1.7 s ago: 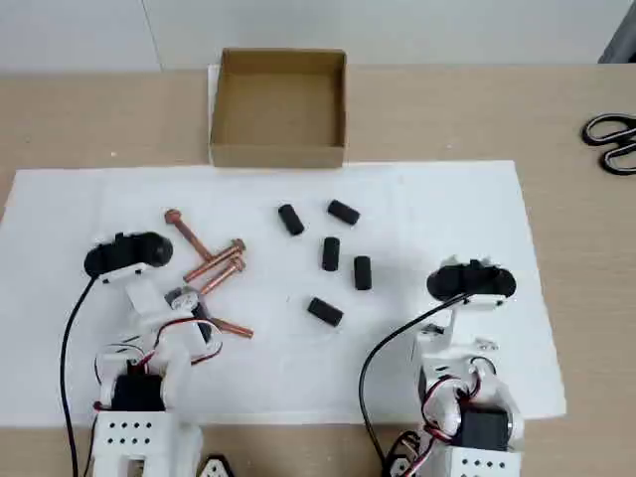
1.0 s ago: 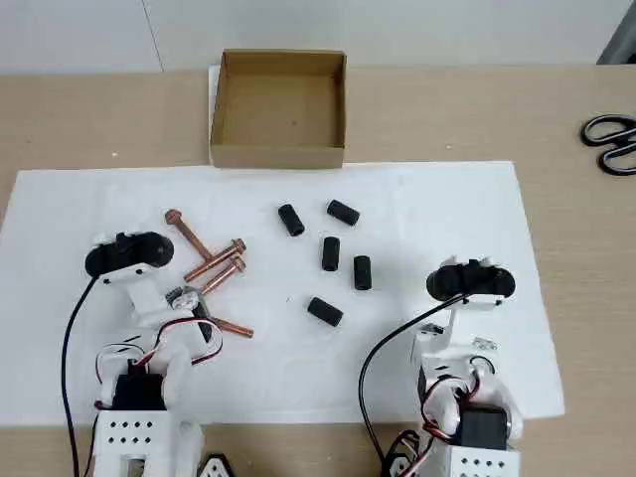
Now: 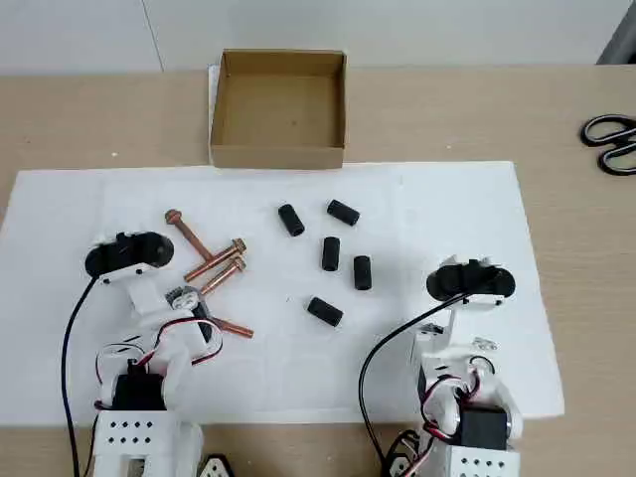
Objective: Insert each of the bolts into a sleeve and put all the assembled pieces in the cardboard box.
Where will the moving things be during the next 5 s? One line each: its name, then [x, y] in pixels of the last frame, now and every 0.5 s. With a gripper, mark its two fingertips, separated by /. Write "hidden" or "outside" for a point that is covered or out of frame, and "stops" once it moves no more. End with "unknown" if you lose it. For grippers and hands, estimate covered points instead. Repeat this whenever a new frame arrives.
left gripper: [181, 289]/[189, 288] [185, 289]/[193, 289] [189, 279]/[197, 279] [192, 254]/[200, 254] [177, 239]/[185, 239] [169, 218]/[178, 217] [178, 217]/[187, 215] [177, 225]/[186, 224] [151, 245]/[160, 244] [115, 255]/[124, 252] [125, 272]/[149, 270]
right gripper: [430, 326]/[438, 325] [430, 326]/[438, 325] [430, 326]/[438, 325] [430, 326]/[438, 325] [443, 297]/[451, 298] [453, 279]/[461, 282] [455, 269]/[463, 272] [444, 261]/[453, 263] [448, 273]/[457, 275] [471, 275]/[480, 277] [476, 285]/[485, 287]

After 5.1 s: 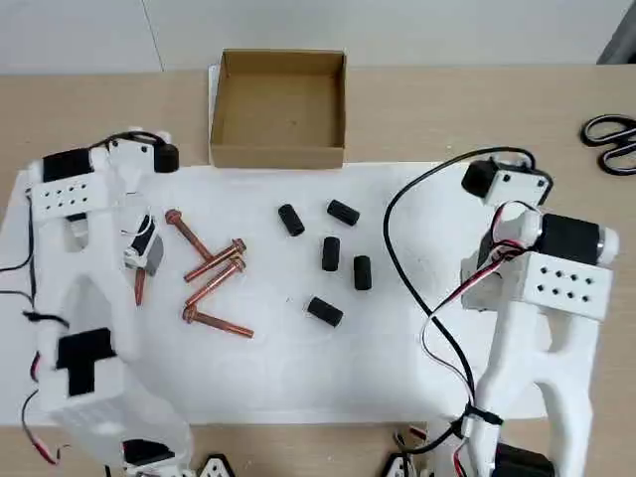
copper bolt: [141, 270] [141, 270] [141, 270] [141, 270] [141, 269] hidden hidden [150, 225] [148, 226] [147, 228] [149, 232]
left gripper: [127, 276]/[153, 274] [118, 254]/[146, 250] [125, 258]/[149, 255] [131, 261]/[152, 260] [135, 261]/[152, 262] [138, 258]/[152, 260] [141, 242]/[154, 244] [145, 217]/[158, 218] [144, 213]/[157, 214] [142, 214]/[155, 215] [144, 219]/[157, 220]
right gripper: [476, 287]/[485, 289] [474, 292]/[483, 294] [474, 291]/[483, 293] [474, 290]/[483, 292] [474, 290]/[483, 292] [474, 290]/[483, 292] [452, 280]/[461, 280] [417, 263]/[426, 259] [381, 246]/[391, 235] [357, 231]/[370, 212] [346, 223]/[360, 200]

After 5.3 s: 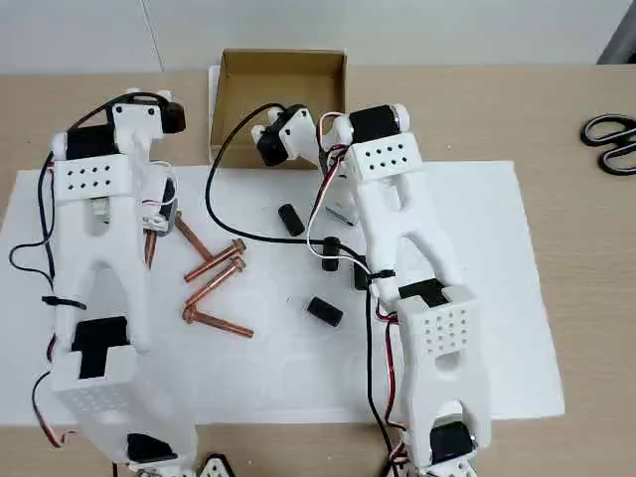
copper bolt: [151, 236] [151, 235] [152, 237] [154, 240] [154, 242] [151, 238] [145, 230] [186, 225] [196, 218] [237, 227] [249, 233]
black sleeve: hidden hidden hidden hidden hidden hidden hidden hidden [319, 253] [303, 275] [297, 285]
left gripper: [146, 223]/[159, 224] [146, 222]/[159, 223] [147, 224]/[160, 225] [149, 227]/[162, 228] [148, 228]/[161, 229] [144, 223]/[157, 223] [137, 212]/[150, 210] [172, 202]/[187, 197] [176, 191]/[191, 184] [216, 211]/[233, 201] [230, 215]/[248, 206]
right gripper: [338, 219]/[352, 195] [338, 224]/[351, 201] [338, 223]/[350, 203] [338, 221]/[349, 204] [343, 212]/[354, 195] [349, 221]/[362, 207] [352, 245]/[370, 236] [349, 258]/[370, 251] [308, 264]/[330, 252] [292, 286]/[314, 271] [285, 293]/[308, 279]

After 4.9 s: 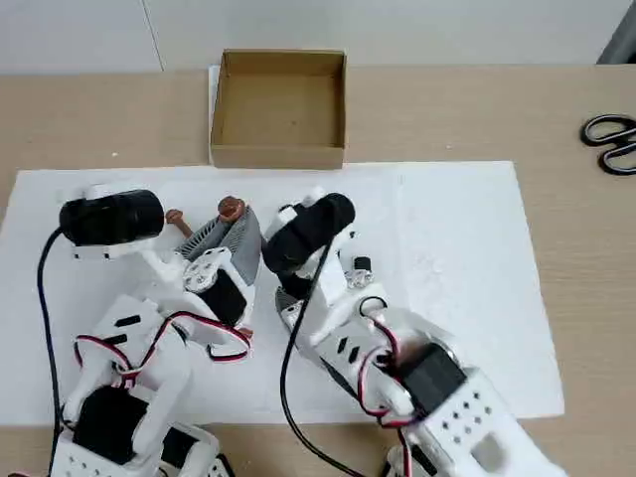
copper bolt: [248, 234] [254, 233] [259, 240] [257, 253] [262, 255] [269, 258] [283, 280] [297, 302] [299, 306] [305, 314] hidden
black sleeve: [294, 281] [302, 296] [287, 301] [288, 300] [295, 304] [297, 303] [299, 306] [304, 313] hidden hidden hidden
left gripper: [230, 215]/[247, 206] [234, 215]/[251, 207] [238, 221]/[256, 212] [238, 233]/[255, 224] [242, 235]/[260, 225] [248, 239]/[266, 229] [263, 259]/[281, 252] [277, 282]/[293, 276] [279, 283]/[298, 280] [279, 277]/[305, 288] [263, 255]/[309, 264]
right gripper: [282, 291]/[305, 276] [289, 299]/[312, 287] [276, 307]/[298, 294] [276, 306]/[299, 293] [282, 310]/[305, 296] [284, 310]/[307, 296] [287, 313]/[310, 299] [292, 320]/[315, 305] [291, 320]/[314, 305] [293, 321]/[316, 306] [287, 322]/[310, 307]

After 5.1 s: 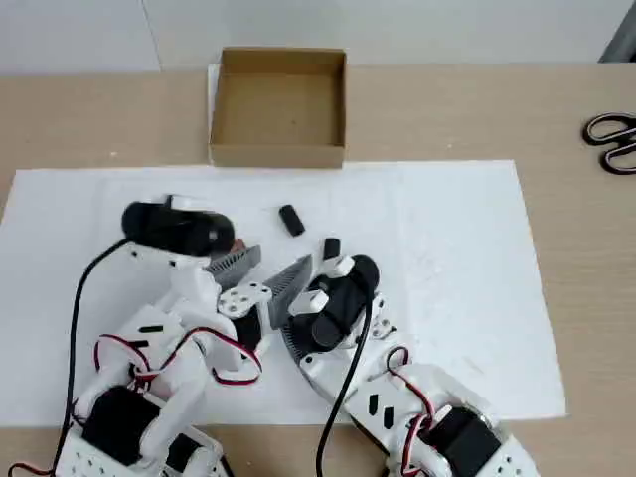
copper bolt: hidden [337, 298] [377, 273] [377, 236] [364, 145] [343, 99] [333, 103] [324, 107] [321, 109] hidden hidden
black sleeve: hidden [333, 293] [374, 268] [375, 227] [362, 137] [340, 93] [331, 97] [322, 100] [319, 103] hidden hidden
left gripper: [258, 249]/[310, 257] [232, 235]/[241, 237] [168, 241]/[176, 241] [158, 275]/[167, 274] [159, 276]/[168, 275] [159, 278]/[168, 277] [161, 283]/[170, 282] [162, 288]/[171, 287] [162, 288]/[171, 287] [162, 288]/[171, 287] [156, 280]/[165, 279]
right gripper: [285, 322]/[308, 307] [320, 298]/[344, 286] [361, 271]/[385, 262] [363, 234]/[387, 227] [352, 144]/[373, 138] [331, 99]/[351, 93] [322, 103]/[341, 98] [313, 106]/[332, 102] [308, 109]/[331, 105] [306, 109]/[335, 105] [314, 108]/[344, 106]

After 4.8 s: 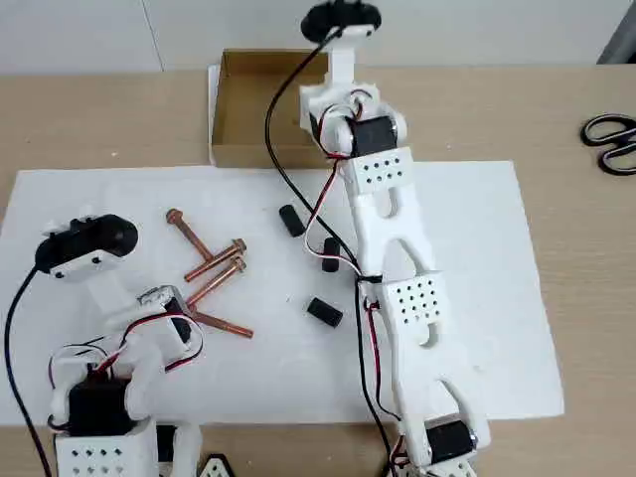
left gripper: [162, 288]/[171, 287] [147, 268]/[156, 267] [143, 256]/[152, 255] [143, 255]/[152, 254] [147, 262]/[156, 261] [151, 269]/[160, 268] stops
right gripper: [309, 107]/[339, 104] [322, 109]/[353, 107] [337, 122]/[367, 117] [345, 175]/[374, 167] [334, 205]/[363, 197] [324, 235]/[353, 227] [320, 247]/[349, 239] [319, 252]/[348, 245] [320, 255]/[348, 249] stops

